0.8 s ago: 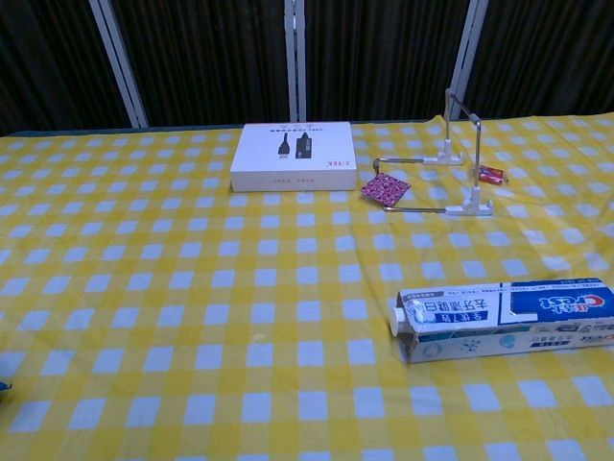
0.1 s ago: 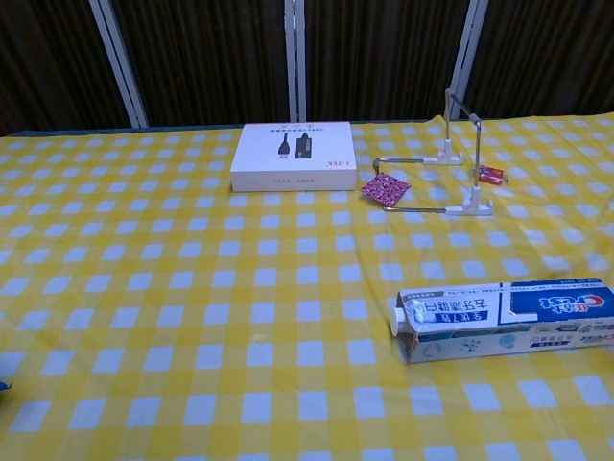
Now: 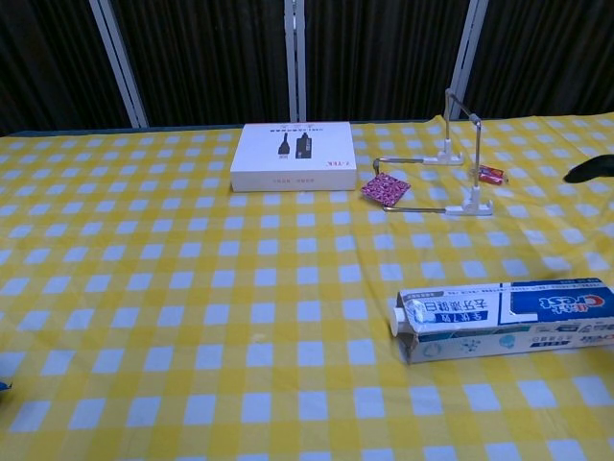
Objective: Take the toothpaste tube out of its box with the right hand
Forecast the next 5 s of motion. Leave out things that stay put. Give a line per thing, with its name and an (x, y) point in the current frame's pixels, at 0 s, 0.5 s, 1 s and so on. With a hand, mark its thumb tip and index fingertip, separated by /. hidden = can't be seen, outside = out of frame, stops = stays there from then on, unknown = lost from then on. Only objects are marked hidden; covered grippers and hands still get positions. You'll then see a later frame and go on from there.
blue and white toothpaste box: (513, 319) (513, 319) (510, 309) (500, 227) (491, 144) (491, 93) (519, 37) (546, 14) (456, 172) (344, 258) (315, 279)
toothpaste tube with white cap: (502, 315) (502, 315) (498, 307) (487, 226) (479, 148) (452, 161) (446, 200) (498, 311) (505, 330) stops
right robot hand: (612, 269)/(565, 179) (570, 320)/(500, 243) (531, 326)/(480, 275) (522, 248)/(478, 196) (531, 145)/(470, 110) (545, 67)/(468, 52) outside outside (475, 213)/(396, 175) (523, 204)/(415, 136) outside

